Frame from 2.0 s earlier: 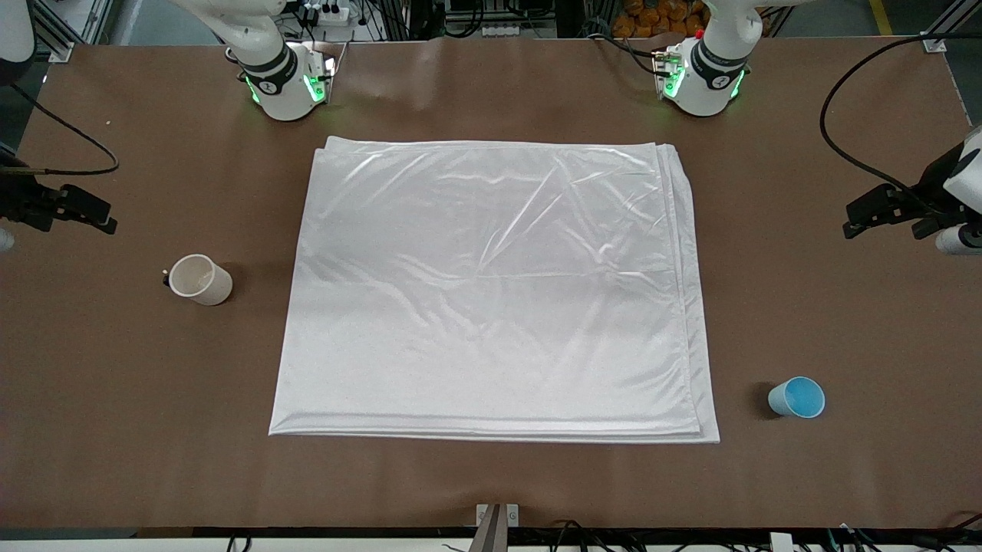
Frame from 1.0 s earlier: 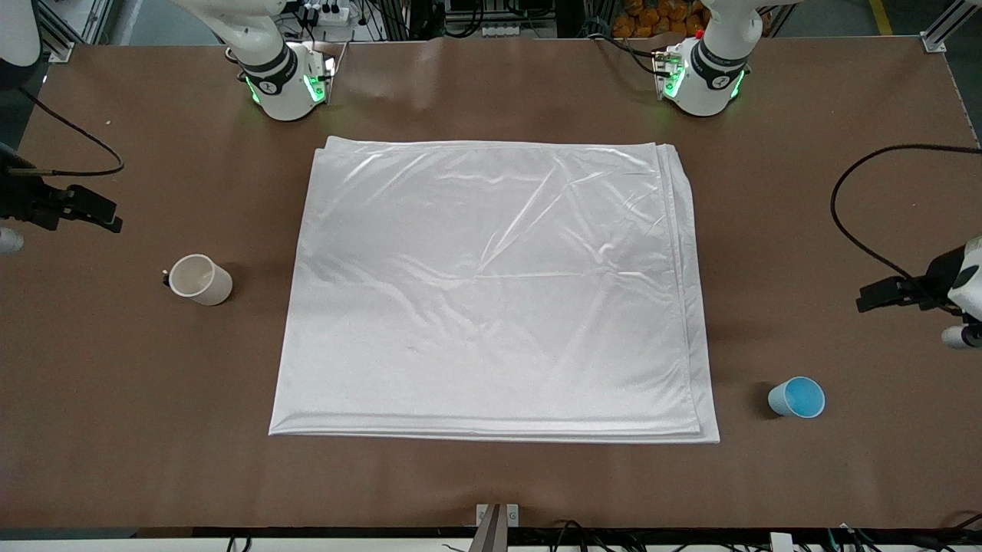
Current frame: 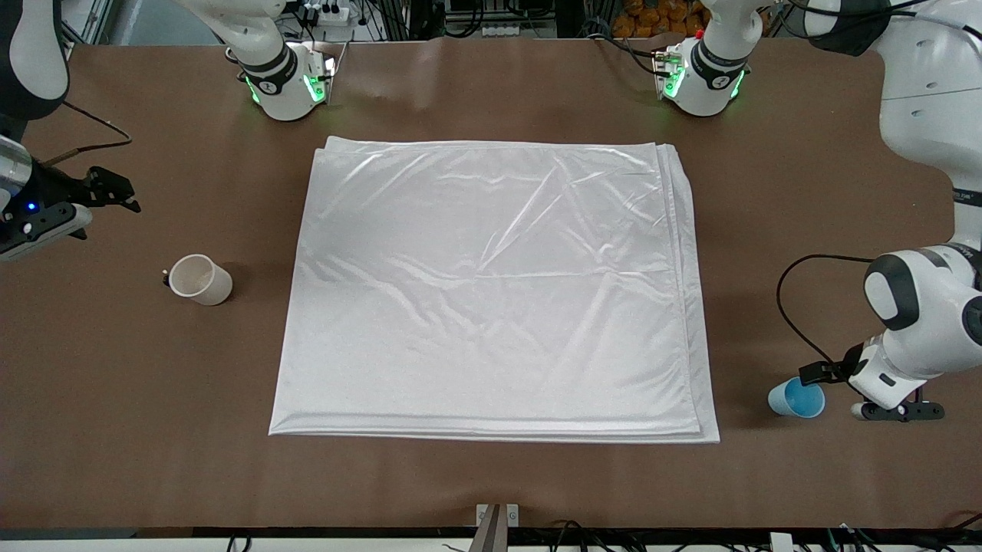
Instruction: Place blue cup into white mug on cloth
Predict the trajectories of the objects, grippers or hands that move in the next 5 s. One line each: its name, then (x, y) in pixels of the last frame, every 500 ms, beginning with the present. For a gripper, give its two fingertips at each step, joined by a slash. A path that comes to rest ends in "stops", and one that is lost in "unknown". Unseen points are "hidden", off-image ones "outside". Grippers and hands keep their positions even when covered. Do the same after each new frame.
white mug: (199, 281) (199, 281) (199, 281) (199, 281) (199, 281) (199, 281) (199, 281) (199, 281) (199, 282) (225, 293) (292, 293)
blue cup: (796, 397) (797, 400) (797, 403) (798, 405) (798, 405) (798, 405) (802, 405) (803, 404) (801, 397) (759, 394) (698, 382)
robot's left gripper: (805, 382)/(850, 381) (796, 382)/(840, 381) (801, 389)/(846, 388) (821, 400)/(868, 398) (812, 401)/(858, 399) (798, 401)/(837, 400) (805, 404)/(809, 403) (819, 409)/(821, 408) (811, 400)/(814, 399) (770, 399)/(772, 398) (711, 379)/(713, 378)
robot's right gripper: (86, 233)/(136, 208) (93, 261)/(128, 222) (100, 294)/(120, 250) (118, 305)/(127, 261) (136, 318)/(140, 276) (147, 309)/(149, 269) (163, 298)/(165, 260) (169, 297)/(171, 263) (173, 287)/(174, 279) (186, 301)/(187, 293) (255, 303)/(256, 294)

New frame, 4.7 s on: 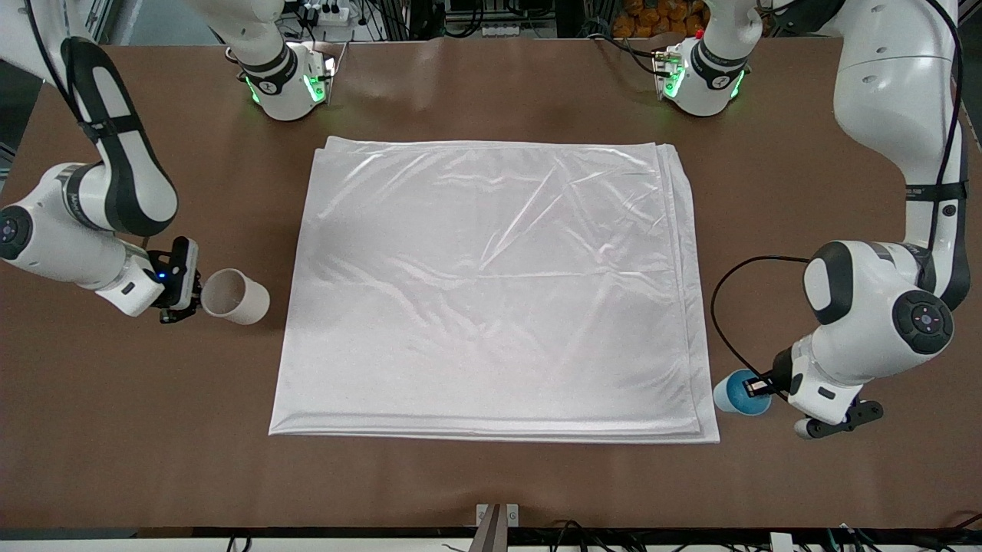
white mug: (235, 297) (331, 290) (406, 274) (451, 274) (464, 277) (471, 280) (477, 283) stops
blue cup: (743, 393) (668, 375) (616, 358) (574, 339) (549, 324) (528, 310) (506, 296) (494, 288) (484, 282) (475, 277) (473, 278)
robot's left gripper: (751, 392)/(753, 391) (677, 371)/(679, 370) (625, 355)/(627, 354) (584, 336)/(586, 335) (547, 315)/(549, 314) (525, 300)/(527, 299) (520, 293)/(522, 292) (507, 283)/(509, 282) (488, 267)/(491, 266) (489, 270)/(491, 270) (488, 276)/(490, 275)
robot's right gripper: (206, 305)/(208, 296) (298, 296)/(299, 287) (377, 269)/(380, 261) (415, 270)/(418, 262) (440, 271)/(442, 264) (441, 274)/(444, 266) (435, 284)/(441, 263) (391, 296)/(408, 258) (293, 295)/(320, 252) (162, 284)/(204, 241) (109, 266)/(159, 224)

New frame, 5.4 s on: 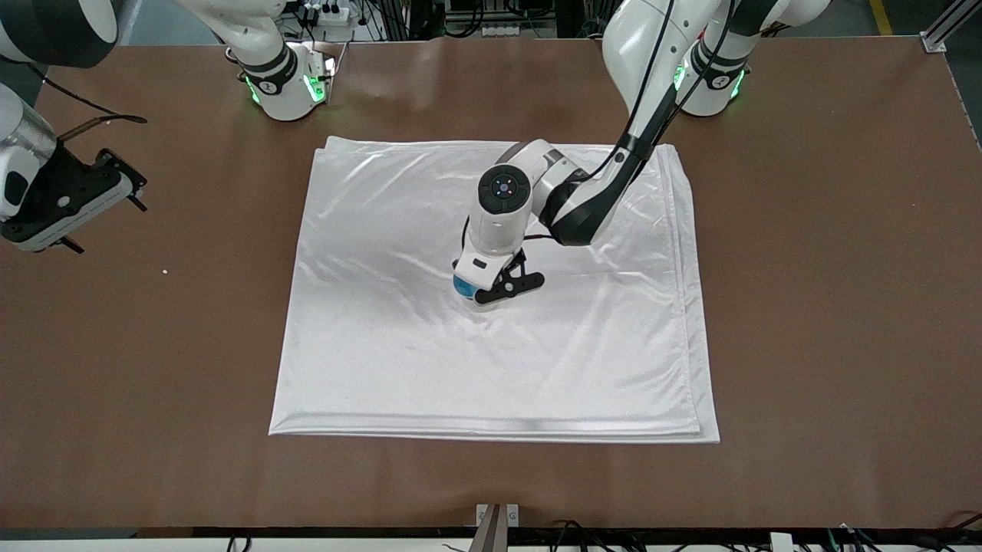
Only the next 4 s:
robot's left gripper: (483, 279)/(491, 277) (468, 282)/(504, 271) (504, 317)/(546, 302) (629, 377)/(671, 359) (739, 374)/(785, 360) (770, 312)/(821, 300) (810, 244)/(868, 240) (825, 242)/(884, 239) (837, 236)/(898, 239)
robot's right gripper: (80, 246)/(139, 209) (58, 239)/(126, 215) (60, 235)/(126, 224) (68, 235)/(130, 226) (71, 233)/(132, 229) (42, 230)/(103, 230) (37, 229)/(98, 230) (32, 227)/(94, 229) (29, 223)/(91, 226)

